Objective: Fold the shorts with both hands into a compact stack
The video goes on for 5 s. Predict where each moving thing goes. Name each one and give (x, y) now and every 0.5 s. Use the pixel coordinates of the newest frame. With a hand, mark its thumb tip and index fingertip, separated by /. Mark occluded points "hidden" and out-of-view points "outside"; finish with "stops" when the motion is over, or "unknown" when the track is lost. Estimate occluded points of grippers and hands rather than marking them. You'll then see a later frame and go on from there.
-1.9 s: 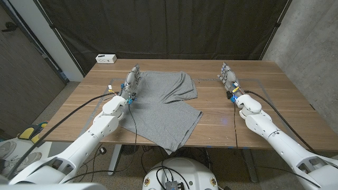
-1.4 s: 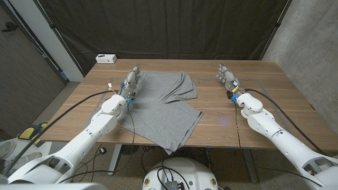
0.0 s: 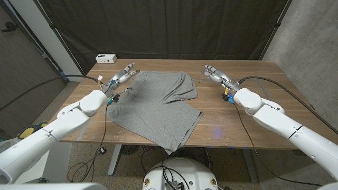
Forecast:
left hand: (139, 71)/(134, 63) (138, 77)/(132, 67) (135, 83)/(131, 69) (131, 89)/(129, 71) (127, 95)/(127, 73) (122, 101)/(124, 77) (118, 107)/(121, 82) (112, 114)/(116, 89) (107, 117)/(111, 95) (107, 116)/(110, 99) (110, 121)/(112, 105)
right hand: (204, 74)/(205, 65) (197, 80)/(200, 69) (192, 86)/(196, 72) (188, 92)/(193, 75) (184, 98)/(188, 80) (179, 105)/(181, 87) (173, 112)/(174, 95) (168, 121)/(174, 102) (165, 130)/(171, 111) (164, 139)/(170, 119) (164, 144)/(170, 124)

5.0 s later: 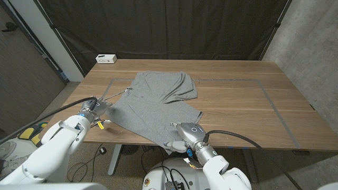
left hand: (110, 121)/(112, 105) (109, 118)/(112, 104) (110, 115)/(113, 104) (113, 114)/(115, 104) (115, 113)/(117, 105) (116, 113)/(117, 107) (116, 110)/(119, 105) (118, 109)/(120, 103) stops
right hand: (164, 144)/(170, 124) (166, 147)/(173, 127) (168, 150)/(173, 130) (168, 150)/(170, 131) (169, 149)/(169, 134) (172, 146)/(170, 137) (177, 142)/(173, 137) (177, 144)/(175, 135) (176, 150)/(176, 135) (174, 149)/(170, 136) (173, 148)/(170, 141)

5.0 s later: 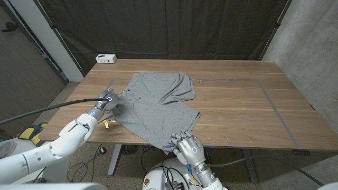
gray shorts: (157, 108) (158, 106) (158, 103) (159, 100) (159, 97) (160, 93) (160, 92) (160, 90) (159, 87) (157, 84) (156, 81)
left hand: (117, 107)/(119, 102) (116, 106)/(119, 101) (115, 103)/(118, 98) (113, 98)/(116, 92) (110, 92)/(113, 86) (107, 87)/(110, 81) (109, 81)/(111, 75) (112, 75)/(114, 68) (112, 72)/(115, 65) (112, 70)/(115, 63) (112, 68)/(116, 62)
right hand: (173, 148)/(170, 141) (178, 138)/(175, 134) (180, 131)/(177, 127) (183, 124)/(179, 120) (185, 115)/(181, 110) (187, 106)/(183, 101) (186, 96)/(182, 92) (185, 87)/(181, 83) (182, 78)/(179, 74) (182, 70)/(179, 66) (183, 65)/(180, 61)

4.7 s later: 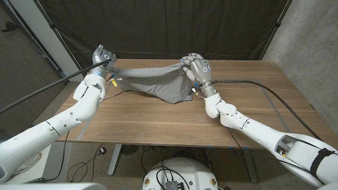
left hand: (111, 69)/(115, 63) (113, 67)/(116, 61) (115, 66)/(118, 60) (120, 68)/(122, 63) (125, 71)/(127, 67) (128, 73)/(129, 69) (129, 74)/(128, 68) (126, 76)/(122, 66) (109, 80)/(99, 69) (92, 83)/(76, 71) (91, 78)/(73, 66)
right hand: (183, 67)/(180, 63) (183, 63)/(180, 60) (182, 60)/(179, 57) (181, 62)/(178, 59) (181, 67)/(178, 64) (182, 69)/(180, 66) (183, 69)/(181, 63) (183, 69)/(181, 60) (180, 67)/(180, 60) (177, 66)/(179, 59) (176, 66)/(179, 60)

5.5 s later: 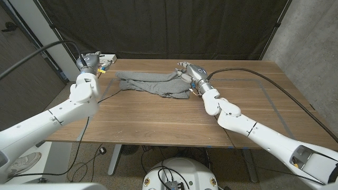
left hand: (111, 62)/(100, 52) (122, 63)/(110, 54) (127, 68)/(115, 58) (127, 75)/(120, 66) (126, 79)/(123, 70) (126, 79)/(126, 72) (128, 80)/(128, 73) (129, 81)/(130, 75) (131, 82)/(133, 75) (134, 81)/(135, 75) (137, 80)/(139, 74)
right hand: (176, 69)/(178, 63) (172, 78)/(172, 70) (168, 83)/(169, 75) (165, 85)/(166, 78) (163, 87)/(163, 80) (162, 88)/(163, 81) (163, 90)/(164, 82) (163, 92)/(165, 83) (164, 94)/(166, 86) (163, 96)/(167, 90) (163, 96)/(167, 91)

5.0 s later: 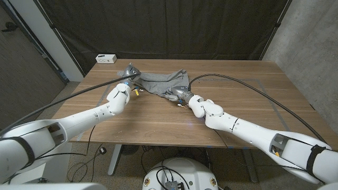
gray shorts: (157, 84) (159, 83) (162, 83) (164, 83) (166, 84) (168, 84) (169, 84) stops
left hand: (137, 80)/(139, 74) (141, 76)/(143, 71) (145, 74)/(147, 68) (149, 72)/(152, 66) (153, 72)/(156, 66) (157, 71)/(161, 65) (159, 71)/(164, 65) (162, 70)/(168, 65) (166, 72)/(172, 68) (170, 74)/(176, 71) (173, 77)/(179, 74)

